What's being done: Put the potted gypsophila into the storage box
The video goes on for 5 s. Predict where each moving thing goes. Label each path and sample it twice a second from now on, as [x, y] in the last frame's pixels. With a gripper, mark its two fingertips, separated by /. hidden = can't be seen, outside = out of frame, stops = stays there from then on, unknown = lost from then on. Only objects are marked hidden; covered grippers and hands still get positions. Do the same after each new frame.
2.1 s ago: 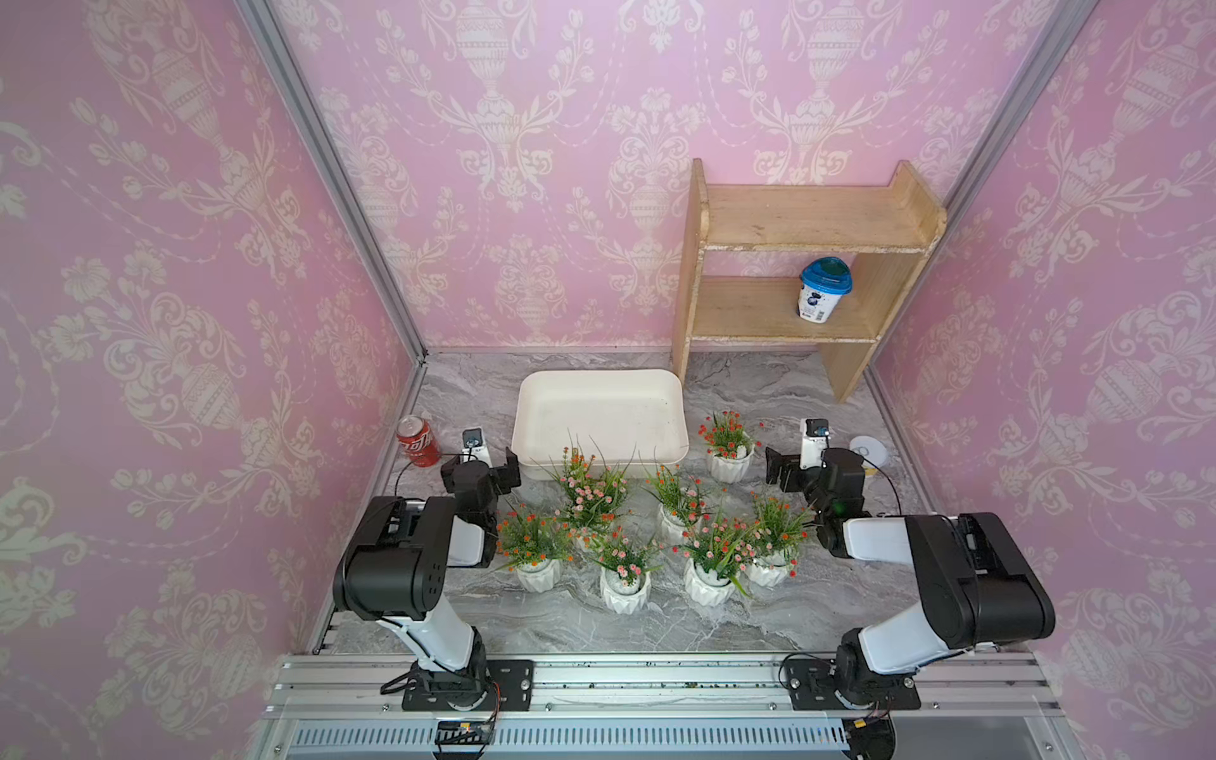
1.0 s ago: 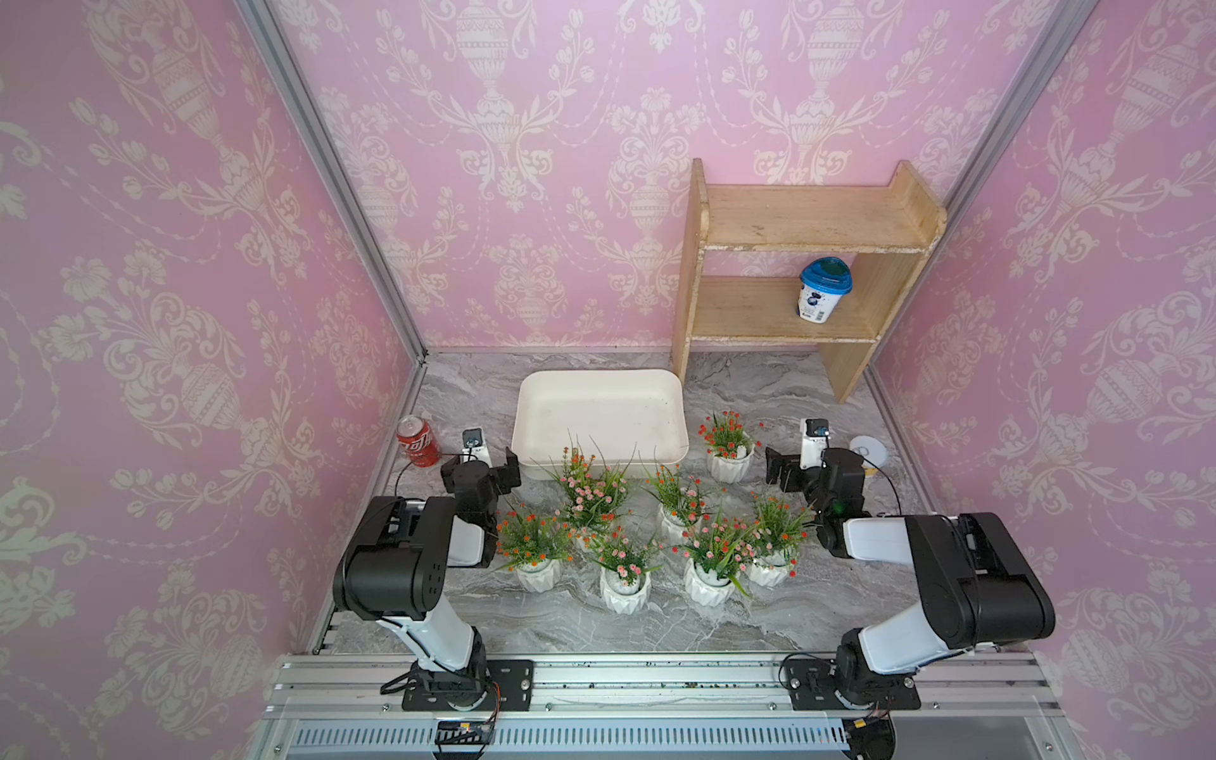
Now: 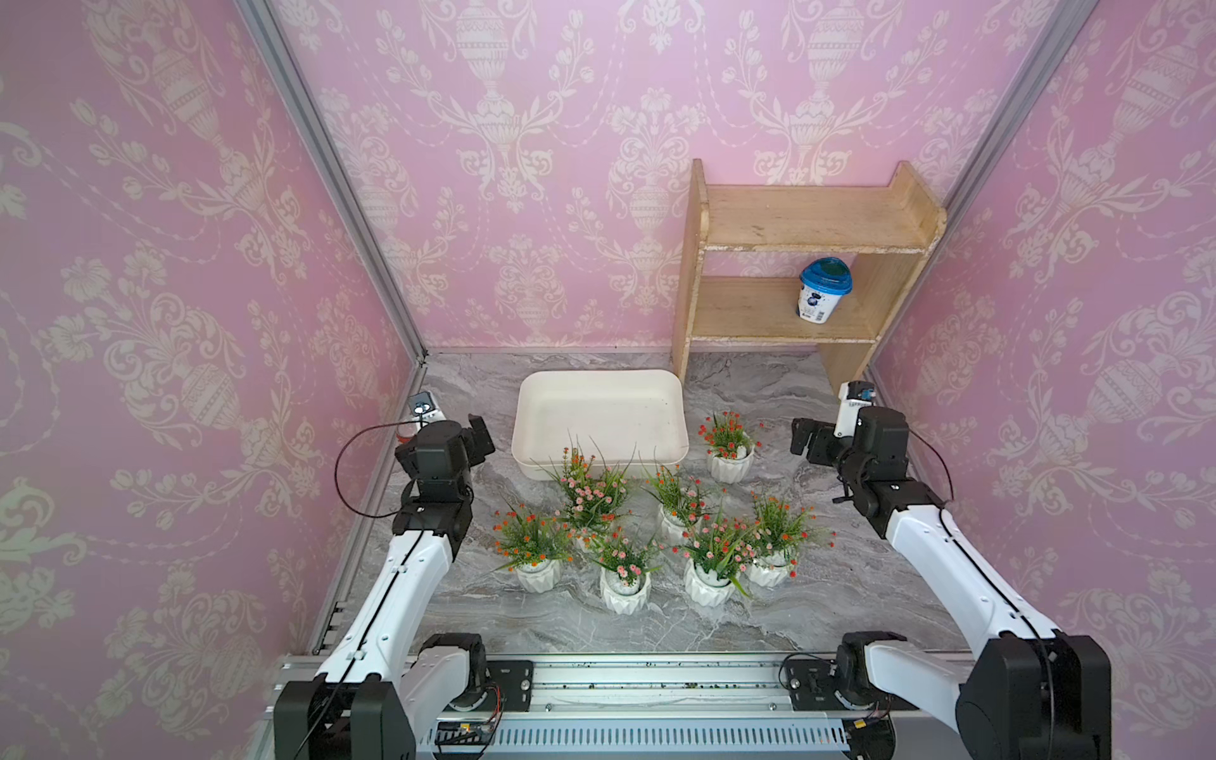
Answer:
white pot with orange flowers: [534, 549] [534, 549] [534, 549] [534, 549] [534, 549] [536, 549] [537, 549] [535, 548] [530, 541] [525, 531] [519, 521]
left gripper: [414, 424]/[477, 416] [434, 459]/[479, 466] [454, 495]/[482, 516] [475, 521]/[500, 545] [488, 524]/[511, 551] [500, 524]/[523, 553] [508, 527]/[528, 553] [517, 539]/[528, 553] [518, 540]/[523, 547] [512, 530]/[518, 538] [507, 521]/[513, 528]
right gripper: [794, 420]/[849, 418] [787, 424]/[828, 411] [780, 428]/[806, 404] [777, 429]/[798, 401] stops

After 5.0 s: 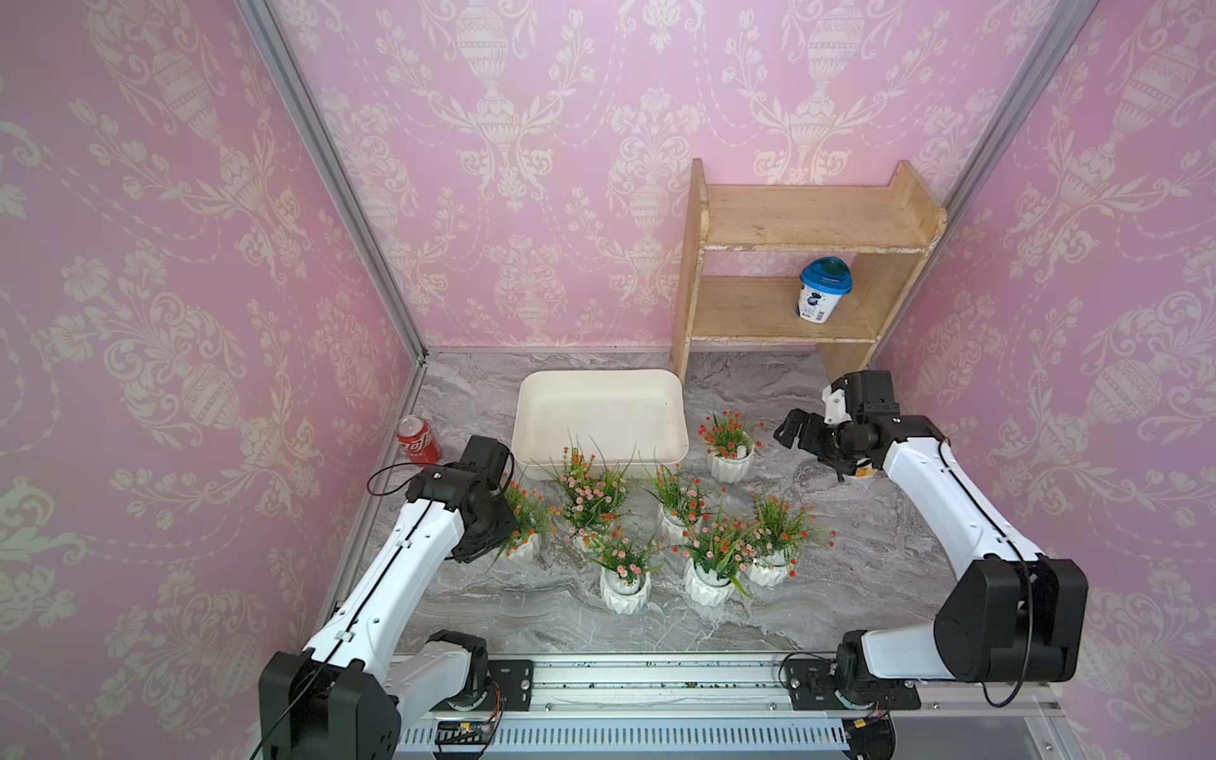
white pot with orange flowers: [519, 521] [513, 453] [520, 395] [532, 374] [538, 374] [543, 374] [543, 382] stops
left gripper: [507, 521]/[513, 528] [504, 456]/[509, 463] [511, 399]/[517, 406] [524, 378]/[530, 386] [529, 378]/[535, 386] [534, 378]/[540, 386] [534, 385]/[540, 392] [534, 391]/[540, 399] [534, 383]/[540, 391] [534, 377]/[545, 391] [531, 367]/[545, 387]

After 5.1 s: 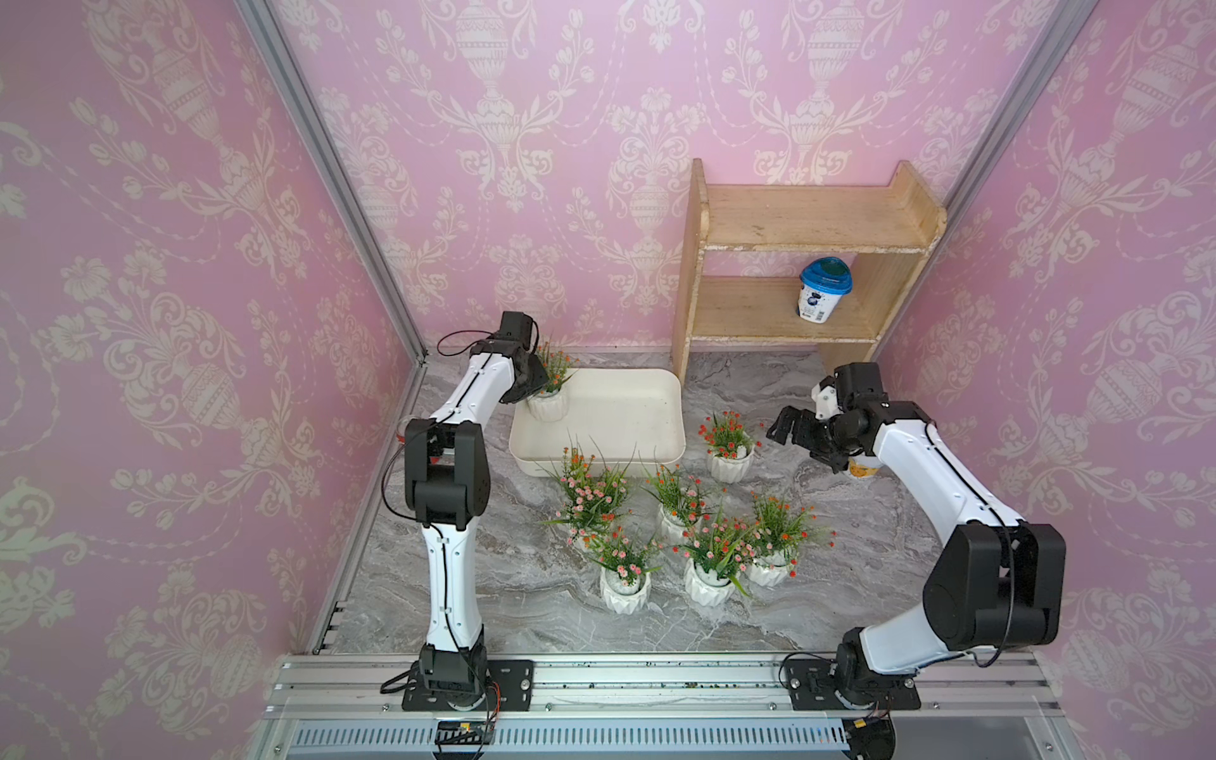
left gripper: [530, 365]/[545, 386] [527, 362]/[544, 383] [519, 347]/[536, 374] [505, 411]/[522, 442] [521, 451]/[536, 483] [544, 475]/[557, 505] [560, 475]/[573, 504] [568, 479]/[579, 506] [573, 486]/[581, 507] [576, 495]/[580, 507] [576, 500]/[578, 507]

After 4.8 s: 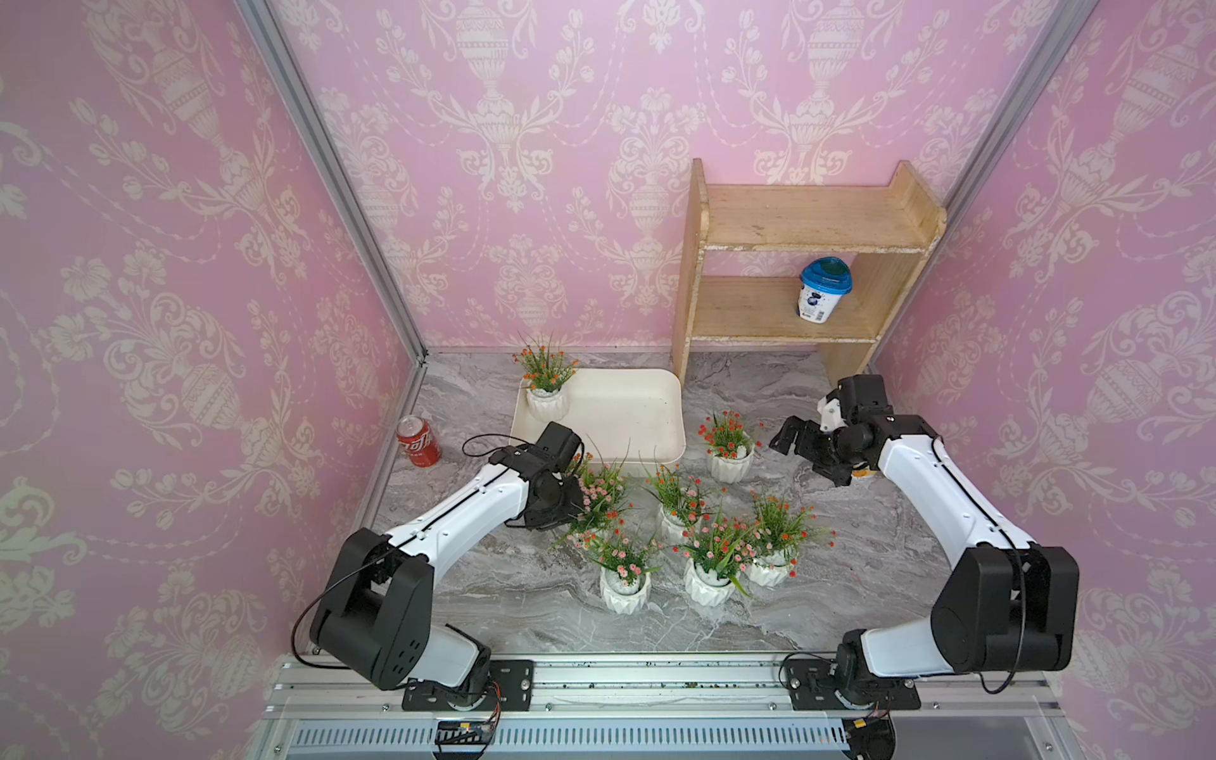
white pot with pink and orange flowers: [589, 503] [584, 507] [576, 510] [572, 505] [559, 484] [541, 435] [541, 414] [545, 418] stops
left gripper: [578, 500]/[580, 507] [574, 500]/[576, 507] [569, 501]/[571, 509] [564, 496]/[566, 503] [551, 479]/[553, 486] [532, 435]/[534, 443] [534, 412]/[536, 420] [538, 414]/[540, 422] [539, 418]/[541, 426] stops

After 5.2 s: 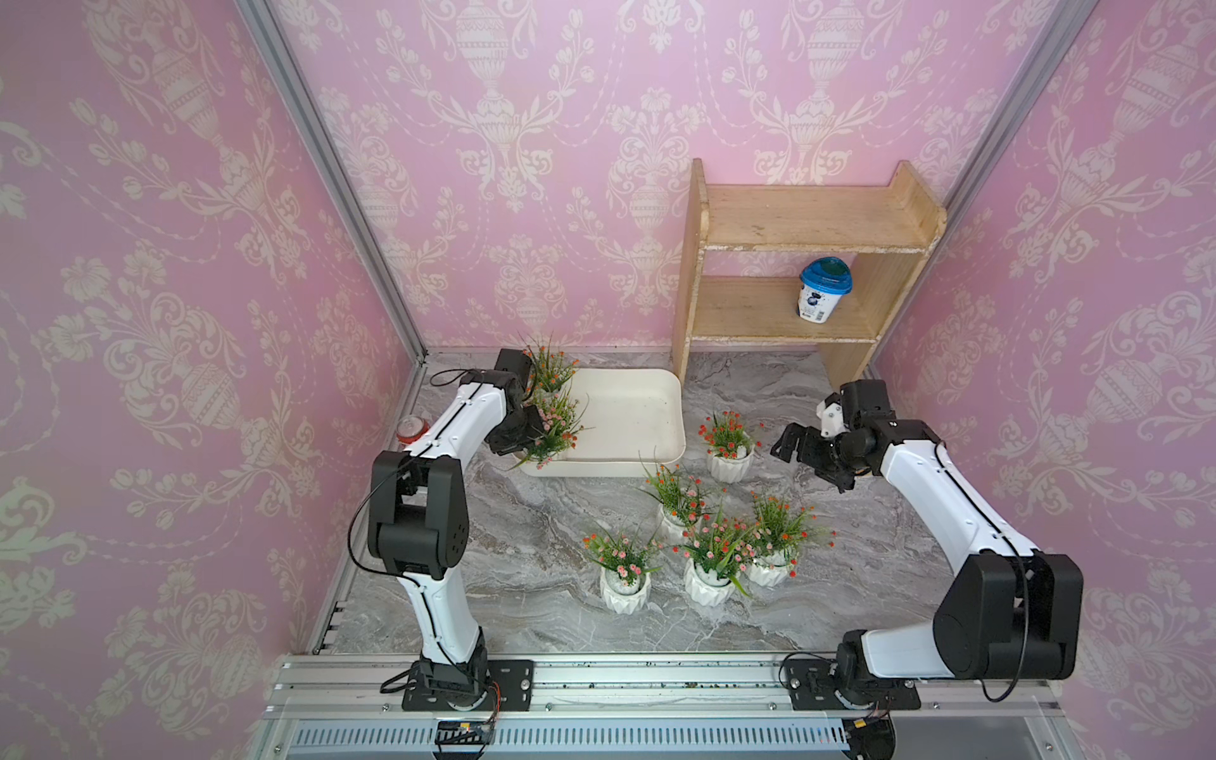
white pot with red flowers: [728, 446] [728, 446] [728, 446] [728, 446] [728, 446] [728, 446] [729, 445] [732, 443] [732, 443] [729, 431] [711, 404]
left gripper: [536, 426]/[540, 433] [532, 414]/[540, 435] [527, 402]/[536, 431] [515, 394]/[525, 426] [491, 404]/[505, 439] [486, 410]/[501, 445] [484, 413]/[499, 447] stops
right gripper: [769, 452]/[790, 422] [769, 452]/[790, 422] [772, 454]/[790, 424] [769, 447]/[785, 416] [753, 447]/[764, 415] [747, 446]/[757, 413] [746, 444]/[752, 422] [747, 441]/[749, 432] [748, 439]/[749, 432] [747, 426]/[747, 419] [732, 401]/[732, 393]

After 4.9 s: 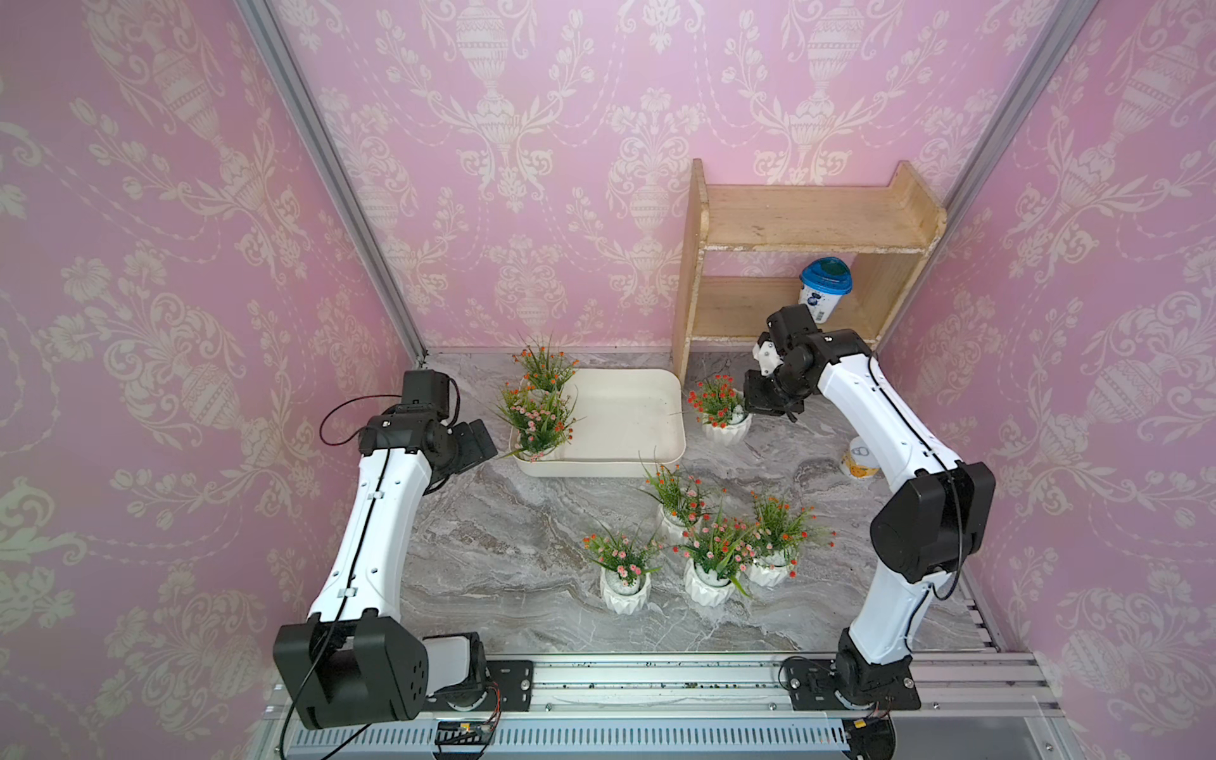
white pot with red flowers: [720, 408] [673, 388] [623, 381] [601, 385] [592, 386] stops
left gripper: [481, 420]/[496, 452] [481, 422]/[496, 456] [479, 427]/[494, 459] [480, 429]/[495, 461] [481, 429]/[496, 462] [481, 429]/[496, 462] [481, 430]/[496, 462] [480, 432]/[495, 464] [484, 433]/[501, 466] [531, 433]/[543, 468] [578, 433]/[585, 470]
right gripper: [741, 405]/[741, 397] [695, 386]/[695, 378] [643, 382]/[643, 375] [619, 388]/[619, 380] [609, 391]/[609, 383] [603, 393]/[603, 385] [600, 393]/[604, 380] [598, 386]/[613, 359] [622, 373]/[638, 346] [710, 425]/[728, 396] [799, 477]/[819, 446]

